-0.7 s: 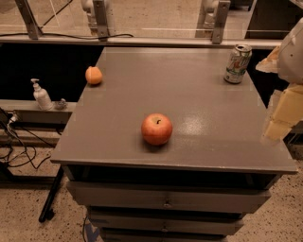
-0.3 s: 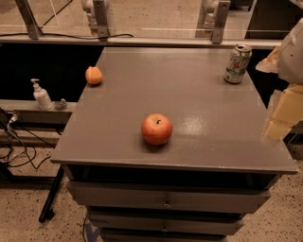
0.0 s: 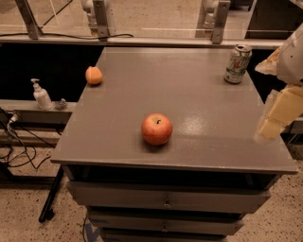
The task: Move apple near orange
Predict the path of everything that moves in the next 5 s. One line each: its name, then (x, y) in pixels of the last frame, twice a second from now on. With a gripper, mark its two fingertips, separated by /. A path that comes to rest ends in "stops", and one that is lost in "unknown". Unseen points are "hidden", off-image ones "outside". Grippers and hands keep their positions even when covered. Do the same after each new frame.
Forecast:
red apple: (157, 129) (157, 129) (157, 129) (157, 129) (157, 129) (157, 129) (156, 130) (156, 128) (161, 121) (165, 117) (159, 105)
robot gripper: (258, 141)/(256, 69) (229, 143)/(235, 77) (204, 144)/(214, 84) (179, 146)/(193, 91) (163, 150)/(177, 97) (152, 151)/(166, 105) (148, 146)/(159, 111) (149, 141)/(157, 111) (154, 134)/(162, 105) (158, 130)/(165, 100) (151, 116)/(160, 90)

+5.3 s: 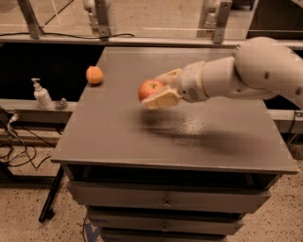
red apple: (152, 94) (137, 83) (125, 78) (123, 77) (121, 76) (119, 76) (115, 78) (112, 79) stops
robot gripper: (144, 103)/(153, 79) (130, 92)/(139, 71) (117, 86)/(126, 67) (115, 85)/(124, 66) (113, 84)/(123, 65) (111, 83)/(120, 65) (107, 85)/(116, 67) (105, 86)/(114, 68) (104, 86)/(114, 68) (105, 94)/(121, 64) (114, 97)/(132, 62)

